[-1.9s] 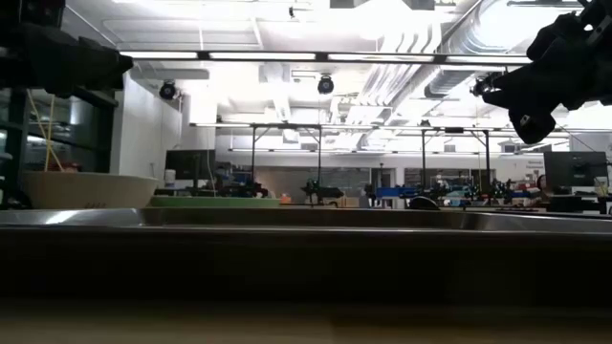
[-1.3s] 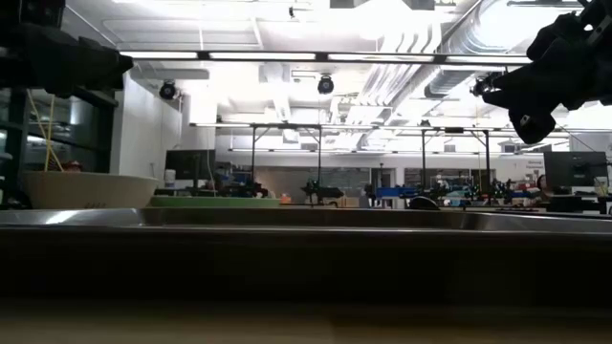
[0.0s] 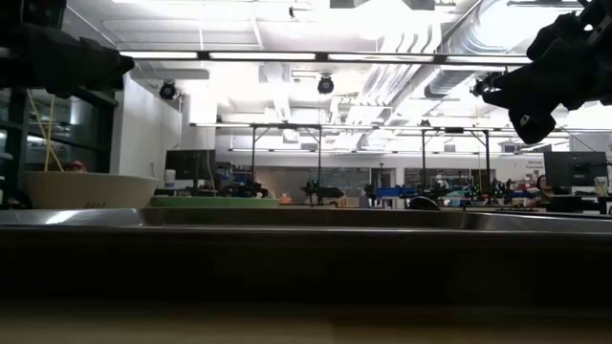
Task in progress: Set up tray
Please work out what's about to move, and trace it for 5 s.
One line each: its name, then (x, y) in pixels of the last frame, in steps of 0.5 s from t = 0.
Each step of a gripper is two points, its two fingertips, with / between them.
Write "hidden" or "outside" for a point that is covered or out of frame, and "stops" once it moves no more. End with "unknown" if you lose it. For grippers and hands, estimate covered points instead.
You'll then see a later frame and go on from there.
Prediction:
robot's left gripper: (132, 62)/(114, 59) (131, 61)/(112, 56) (135, 58)/(118, 52) (123, 35)/(101, 24) outside outside outside stops
robot's right gripper: (492, 88)/(487, 97) (492, 88)/(487, 97) (488, 82)/(483, 91) (482, 64)/(478, 75) (482, 60)/(478, 71) (479, 46)/(475, 57) (492, 21)/(489, 31) (533, 20)/(526, 32) outside/(600, 32) outside outside

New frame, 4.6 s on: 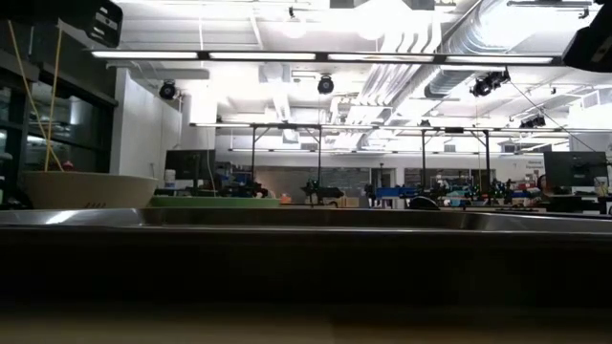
robot's left gripper: outside outside outside outside (128, 1)/outside (122, 32)/(102, 18) (122, 32)/(102, 18) (123, 27)/(103, 13) (123, 28)/(103, 14) (124, 27)/(104, 13) (130, 31)/(113, 16)

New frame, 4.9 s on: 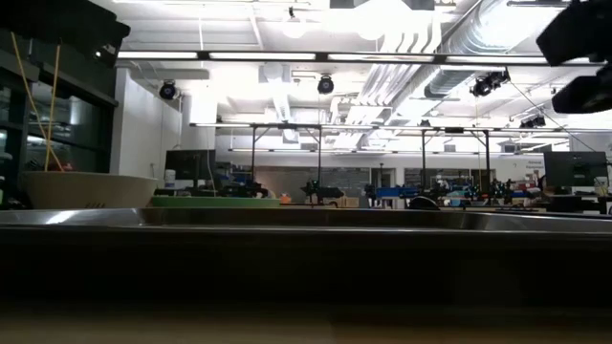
beige mug: hidden (603, 118) (549, 106) (430, 85) (361, 94) (342, 88) (343, 75) (324, 68) (291, 66) (259, 63) (236, 74)
robot's left gripper: (130, 31)/(112, 16) (131, 34)/(114, 18) (137, 54)/(123, 36) (158, 28)/(146, 6) (175, 17)/outside (193, 39)/(186, 19) (206, 45)/(200, 24) (207, 33)/(201, 10) (200, 16)/outside (184, 21)/outside (184, 22)/outside
robot's right gripper: outside outside (508, 100)/(508, 100) (409, 83)/(409, 83) (350, 84)/(350, 84) (332, 82)/(332, 82) (330, 68)/(330, 68) (308, 71)/(308, 71) (289, 87)/(289, 87) (267, 71)/(267, 71) (254, 78)/(254, 78)

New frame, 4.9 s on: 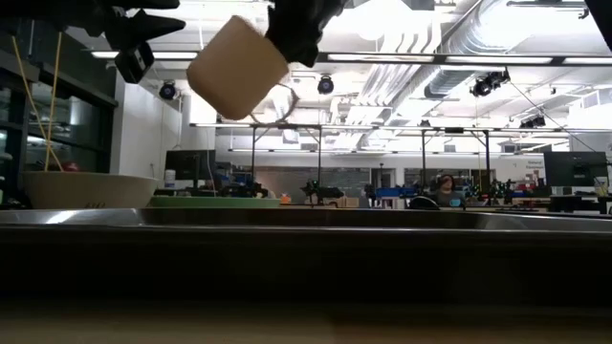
beige mug: (239, 70) (231, 87) (231, 117) (229, 117) (227, 116) (223, 116) (227, 119) (222, 119) (211, 136) (222, 147) (234, 158)
robot's left gripper: (184, 21)/outside (188, 29)/(183, 5) (189, 31)/(185, 9) (189, 42)/(187, 19) (190, 31)/(188, 7) (194, 21)/outside (177, 39)/(181, 23) (147, 67)/(153, 54) (106, 89)/(111, 81) (82, 97)/(87, 91) (82, 97)/(87, 92)
robot's right gripper: (255, 72)/(255, 72) (249, 77)/(249, 77) (249, 111)/(249, 111) (247, 101)/(247, 101) (247, 103)/(247, 103) (244, 105)/(244, 105) (245, 108)/(245, 108) (242, 110)/(242, 110) (232, 135)/(232, 135) (240, 141)/(240, 141) (255, 141)/(255, 141)

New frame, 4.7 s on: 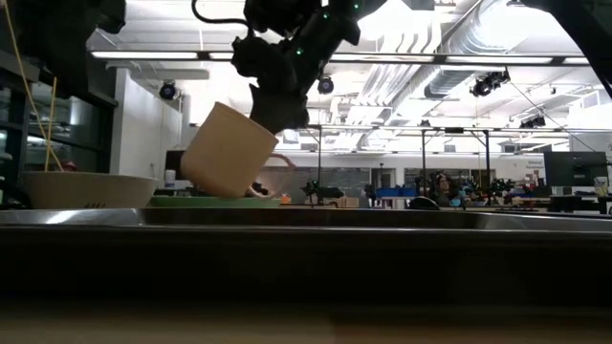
beige mug: (230, 152) (238, 163) (245, 175) (247, 180) (245, 180) (240, 182) (232, 184) stops
robot's left gripper: (82, 97)/(87, 92) (83, 97)/(88, 91) (83, 97)/(88, 92) (83, 97)/(88, 92) (85, 97)/(90, 91) (85, 97)/(90, 91) (85, 97)/(90, 91) (93, 94)/(99, 87) (99, 92)/(104, 84) (119, 84)/(126, 75) (139, 79)/(145, 68)
robot's right gripper: (246, 143)/(246, 143) (256, 141)/(256, 141) (258, 168)/(258, 168) (256, 167)/(256, 167) (256, 167)/(256, 167) (254, 166)/(257, 168) (240, 133)/(243, 137) (265, 139)/(268, 141) (295, 151)/(297, 153) (324, 160)/(326, 161) (326, 127)/(328, 129)

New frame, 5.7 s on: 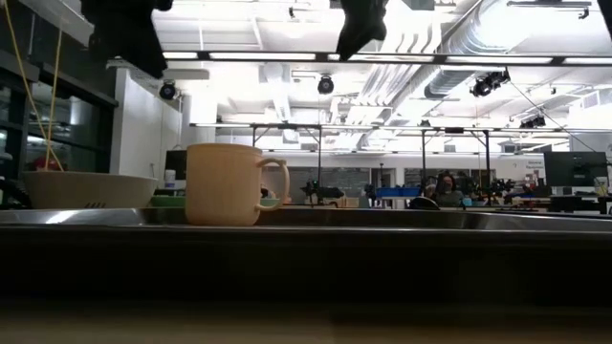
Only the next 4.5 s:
robot's left gripper: (166, 79)/(171, 68) (188, 89)/(195, 77) (201, 108)/(209, 97) (205, 106)/(213, 95) (208, 108)/(216, 96) (208, 122)/(218, 112) (207, 139)/(218, 130) (198, 147)/(209, 139) (197, 151)/(208, 144) (201, 149)/(213, 141)
robot's right gripper: (342, 52)/(344, 57) (355, 44)/(356, 48) outside outside outside outside outside outside outside (463, 3)/(459, 14)

